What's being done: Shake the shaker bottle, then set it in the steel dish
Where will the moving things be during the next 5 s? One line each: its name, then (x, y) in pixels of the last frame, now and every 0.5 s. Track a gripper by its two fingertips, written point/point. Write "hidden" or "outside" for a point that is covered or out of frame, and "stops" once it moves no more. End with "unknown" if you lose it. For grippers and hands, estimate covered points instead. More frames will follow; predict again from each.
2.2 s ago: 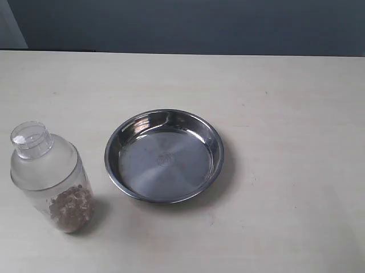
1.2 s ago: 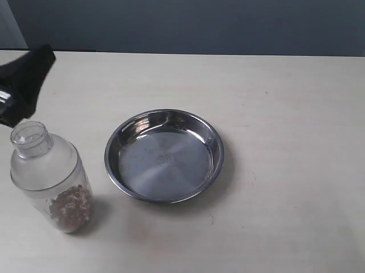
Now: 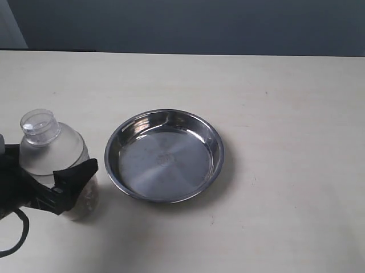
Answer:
clear plastic shaker bottle: (58, 164) (59, 159) (57, 158) (56, 157) (75, 40) (110, 18) (149, 20) (157, 55) (159, 71) (168, 72) (174, 61)
robot's left gripper: (51, 139)/(95, 158) (59, 151)/(98, 166) (59, 151)/(96, 165) (59, 152)/(96, 163) (61, 42)/(96, 54) (154, 93)/(190, 115) (151, 12)/(196, 31) (159, 91)/(196, 111) (157, 52)/(198, 73) (176, 59)/(216, 80) (175, 65)/(214, 90)

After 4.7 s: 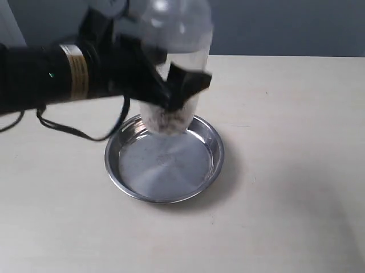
clear plastic shaker bottle: (174, 54) (175, 65) (176, 77) (170, 77) (175, 54) (117, 64) (153, 74) (184, 39) (189, 71) (188, 62) (179, 21)
robot's left gripper: (176, 57)/(215, 81) (182, 46)/(223, 70) (177, 75)/(215, 98) (180, 44)/(222, 67) (171, 87)/(209, 110) (121, 74)/(163, 87) (150, 86)/(192, 101) (184, 51)/(229, 74) (187, 63)/(230, 90) (197, 32)/(243, 67) (176, 76)/(218, 102)

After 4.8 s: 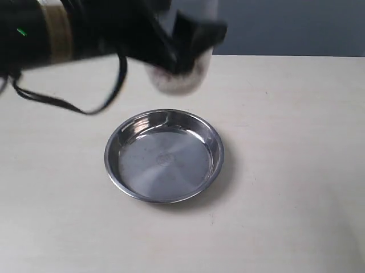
clear plastic shaker bottle: (180, 18) (178, 26) (173, 36) (167, 71) (169, 55) (175, 28) (175, 25) (176, 44) (178, 68) (173, 83) (170, 93)
robot's left gripper: outside/(233, 20) (183, 62)/(227, 87) (169, 61)/(212, 90) (166, 21)/(217, 45) (172, 84)/(213, 112) (173, 73)/(214, 104) (169, 60)/(213, 87) (191, 59)/(235, 85) (173, 59)/(216, 87) (170, 3)/(221, 31) (179, 44)/(224, 69)

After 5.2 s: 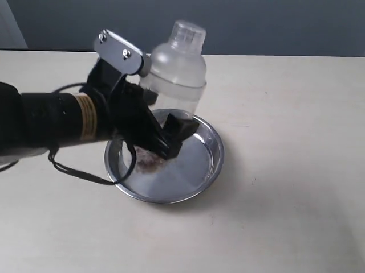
clear plastic shaker bottle: (169, 97) (154, 77) (153, 33) (180, 60) (185, 33) hidden (173, 72) (176, 91) (179, 109) (178, 123) (177, 126)
robot's left gripper: (163, 96)/(201, 123) (145, 80)/(185, 103) (129, 62)/(168, 64) (186, 55)/(222, 83) (192, 14)/(233, 44) outside (180, 73)/(212, 97) (184, 108)/(212, 130) (182, 112)/(209, 132) (177, 110)/(206, 135) (181, 105)/(208, 133)

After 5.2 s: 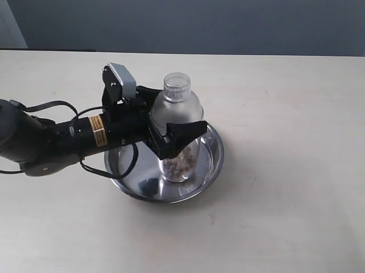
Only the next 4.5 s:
robot's left gripper: (181, 93)/(208, 123) (168, 45)/(200, 79) (111, 8)/(112, 9) outside outside outside outside outside stops

